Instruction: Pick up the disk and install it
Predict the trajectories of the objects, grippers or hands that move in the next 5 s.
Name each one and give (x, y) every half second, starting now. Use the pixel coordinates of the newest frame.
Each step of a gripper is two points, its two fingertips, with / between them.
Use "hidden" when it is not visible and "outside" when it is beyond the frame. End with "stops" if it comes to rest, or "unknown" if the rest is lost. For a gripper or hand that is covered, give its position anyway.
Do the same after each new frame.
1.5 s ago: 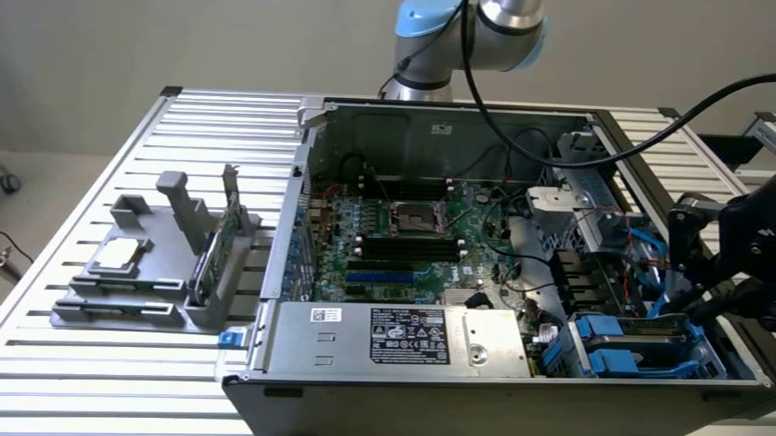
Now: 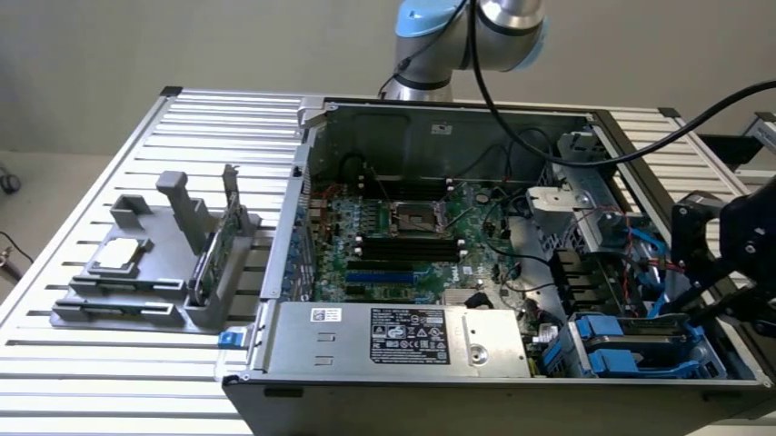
gripper: (704, 322)/(688, 308) (707, 324)/(684, 303) (707, 324)/(683, 301) (705, 321)/(682, 297) (701, 316)/(679, 292) (703, 327)/(681, 303) (699, 327)/(678, 303) (694, 327)/(673, 303) stops

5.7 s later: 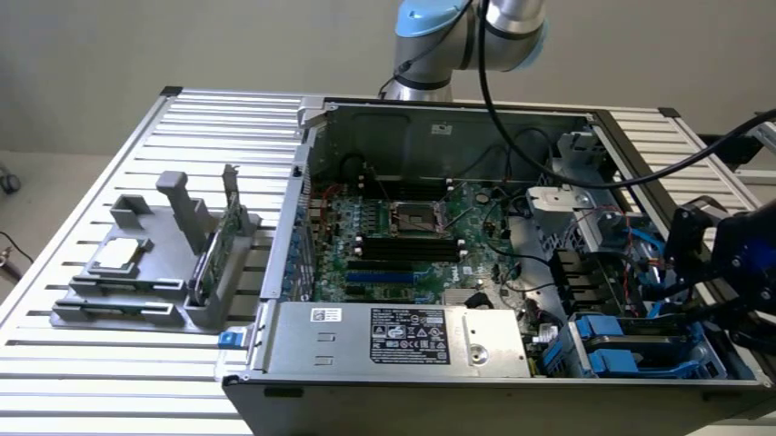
gripper: (692, 321)/(673, 298) (691, 319)/(672, 296) (686, 313)/(674, 299) (682, 308)/(676, 301) (677, 308)/(671, 301) (671, 307)/(665, 300) (669, 308)/(663, 301) (668, 309)/(663, 301) (667, 310)/(662, 303) stops

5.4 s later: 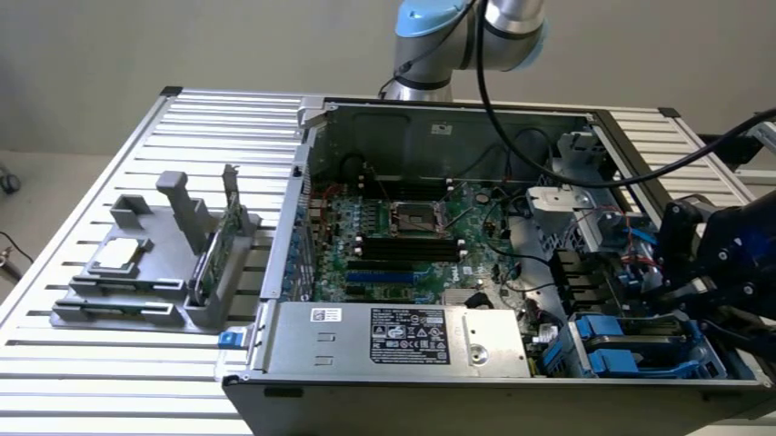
gripper: (659, 311)/(654, 303) (658, 312)/(653, 304) (658, 316)/(654, 308) (659, 319)/(654, 311) (660, 320)/(655, 312) (662, 320)/(658, 312) (665, 322)/(661, 314) stops

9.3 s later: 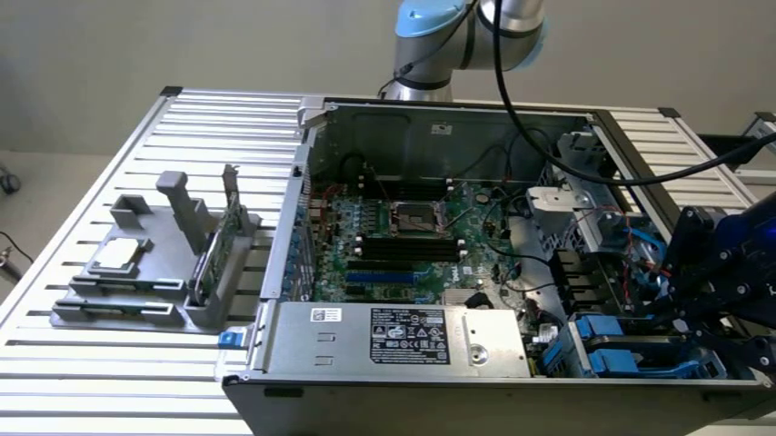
gripper: (665, 326)/(661, 318) (664, 327)/(661, 319) (663, 328)/(660, 320) (663, 329)/(659, 321) (663, 330)/(658, 320) (676, 326)/(668, 307) (668, 322)/(661, 304) (642, 322)/(635, 304) (632, 322)/(626, 303) stops

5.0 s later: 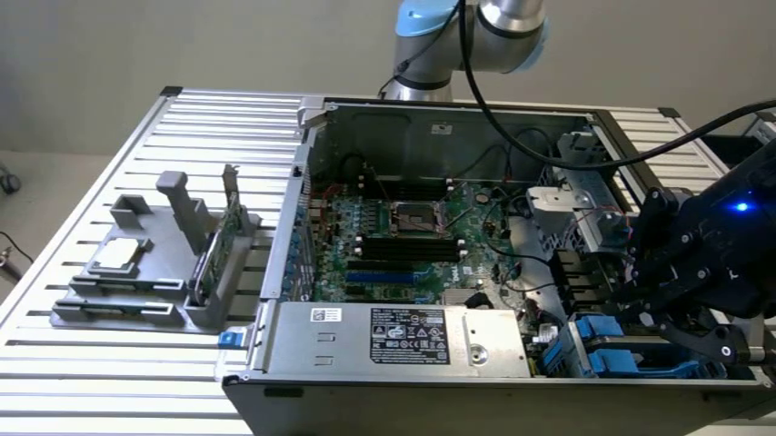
gripper: (632, 322)/(625, 303) (632, 319)/(625, 301) (634, 305)/(627, 287) (639, 298)/(631, 280) (644, 297)/(636, 280) (649, 295)/(642, 278) (653, 295)/(645, 278) stops

